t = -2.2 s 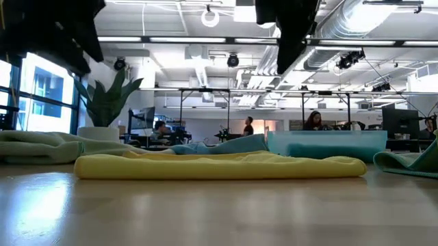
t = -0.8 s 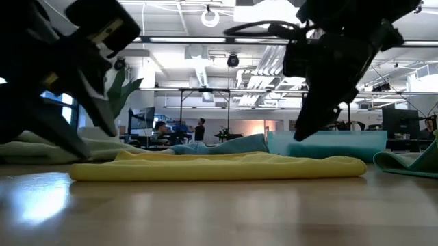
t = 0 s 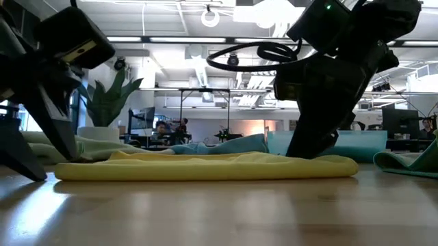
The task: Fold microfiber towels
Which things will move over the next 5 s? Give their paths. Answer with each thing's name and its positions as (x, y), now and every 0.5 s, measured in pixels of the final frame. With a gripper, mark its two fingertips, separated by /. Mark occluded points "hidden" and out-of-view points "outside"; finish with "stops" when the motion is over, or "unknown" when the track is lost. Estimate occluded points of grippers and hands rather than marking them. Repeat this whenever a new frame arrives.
yellow microfiber towel: (207, 167) (206, 167) (204, 167) (200, 166) (214, 158) (222, 154) (225, 152) (226, 152) (226, 153) (227, 153) (231, 152)
robot's left gripper: (45, 169)/(73, 151) (76, 174)/(99, 159) (91, 168)/(93, 168) (80, 152)/(80, 152) (147, 110)/(147, 110) (177, 113)/(177, 113) (193, 103)/(193, 103) (196, 100)/(196, 100) stops
robot's right gripper: (290, 162)/(291, 171) (288, 160)/(288, 169) (284, 159)/(285, 168) (280, 153)/(281, 164) (249, 117)/(250, 131) (228, 90)/(234, 107) (194, 88)/(203, 97) (184, 108)/(197, 108) (186, 111)/(199, 110) (190, 116)/(199, 115) (192, 116)/(197, 116)

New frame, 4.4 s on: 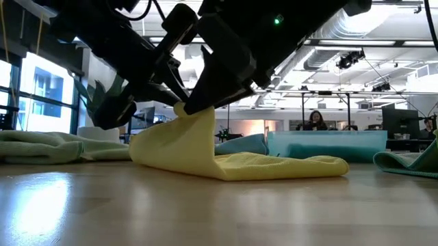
yellow microfiber towel: (226, 153) (230, 152) (234, 151) (236, 150) (240, 152) (256, 154) (278, 154) (291, 155) (297, 155) (305, 156) (308, 156)
robot's left gripper: (198, 96)/(198, 96) (196, 97)/(196, 97) (205, 82)/(205, 82) (200, 85)/(200, 85) (195, 90)/(202, 79) (180, 69)/(189, 47) (161, 57)/(169, 32) (161, 57)/(170, 32) (162, 58)/(171, 33) stops
robot's right gripper: (188, 116)/(200, 115) (193, 116)/(198, 116) (190, 112)/(202, 111) (189, 99)/(205, 101) (203, 114)/(204, 114) (262, 141)/(262, 141) (302, 125)/(302, 125) (327, 140)/(327, 140) (334, 133)/(334, 133) (342, 140)/(342, 140) (349, 138)/(356, 133)

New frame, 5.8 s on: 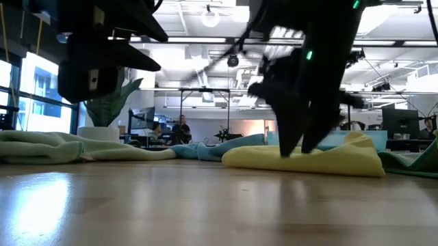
yellow microfiber towel: (308, 158) (322, 168) (328, 172) (330, 171) (339, 170) (339, 170) (339, 170) (339, 170) (339, 170) (333, 170) (329, 168)
robot's left gripper: (154, 50)/(160, 23) (116, 31)/outside (164, 53)/(168, 31) (208, 49)/(212, 26) (192, 30)/outside (208, 14)/outside (263, 35)/(271, 11) (332, 51)/(346, 30) (321, 126)/(336, 116) (282, 166)/(296, 161) (278, 166)/(291, 162)
robot's right gripper: (284, 158)/(303, 156) (316, 183)/(311, 182) (341, 135)/(340, 136) (355, 186)/(353, 175) (349, 135)/(353, 137) (366, 68)/(375, 79) (368, 56)/(379, 69) (356, 119)/(371, 136) (350, 138)/(372, 157) (343, 159)/(366, 179) (328, 157)/(349, 180)

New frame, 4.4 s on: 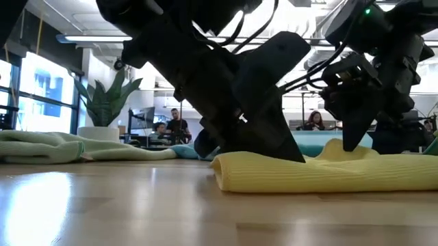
yellow microfiber towel: (334, 170) (329, 168) (329, 167) (324, 151) (316, 134) (305, 113) (294, 92) (306, 110) (312, 126) (317, 136) (321, 137)
robot's left gripper: (287, 163)/(301, 157) (278, 166)/(291, 162) (277, 166)/(290, 162) (286, 110)/(299, 100) outside outside outside (231, 6)/outside (219, 18)/(225, 14) (219, 22)/(224, 18) (219, 22)/(224, 18)
robot's right gripper: (347, 160)/(371, 179) (330, 157)/(351, 179) (334, 168)/(345, 178) (341, 169)/(342, 169) (292, 64)/(292, 64) (289, 45)/(289, 45) (285, 60)/(285, 60) (308, 84)/(308, 84) (327, 127)/(327, 127) (344, 127)/(344, 127) (344, 127)/(349, 127)

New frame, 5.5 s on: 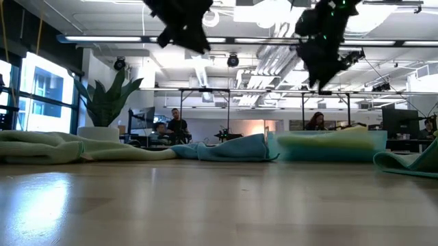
blue microfiber towel: (224, 150) (224, 150) (224, 150) (224, 150) (223, 151) (225, 134) (227, 106) (241, 88) (268, 89) (264, 92) (264, 137)
robot's left gripper: (204, 46)/(210, 43) (189, 76)/(195, 72) (186, 76)/(194, 67) (174, 42)/(185, 27) (170, 25)/(182, 6) (148, 13)/outside (125, 21)/(126, 2) (137, 30)/(137, 18) stops
robot's right gripper: (309, 89)/(317, 92) (274, 60)/(278, 66) (256, 86)/(256, 90) (258, 123)/(255, 123) (248, 152)/(250, 151) (232, 121)/(232, 121) (220, 28)/(221, 28) outside outside (259, 1)/(259, 1) outside/(260, 15)

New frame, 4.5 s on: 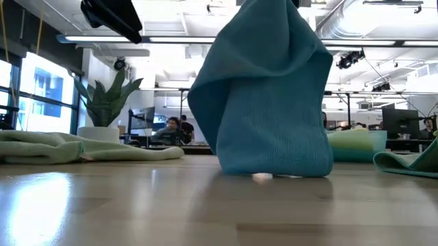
blue microfiber towel: (264, 92) (264, 137) (261, 146) (260, 148) (260, 148) (260, 148) (260, 148) (260, 148) (260, 148) (260, 144) (267, 125)
robot's left gripper: (138, 30)/(138, 19) (139, 30)/(138, 19) (142, 31)/(143, 21) (150, 36)/(151, 28) (149, 37)/(150, 28) (164, 35)/(171, 25) (196, 39)/(202, 28) (223, 18)/outside (220, 16)/outside (217, 18)/outside (209, 23)/(217, 3)
robot's right gripper: (259, 1)/(259, 1) outside/(260, 15) outside/(285, 9) outside/(332, 12) (358, 56)/(362, 71) (315, 37)/(316, 66) (323, 75)/(320, 97) (305, 132)/(316, 142) (309, 155)/(318, 166) (297, 155)/(297, 156) (278, 68)/(278, 68)

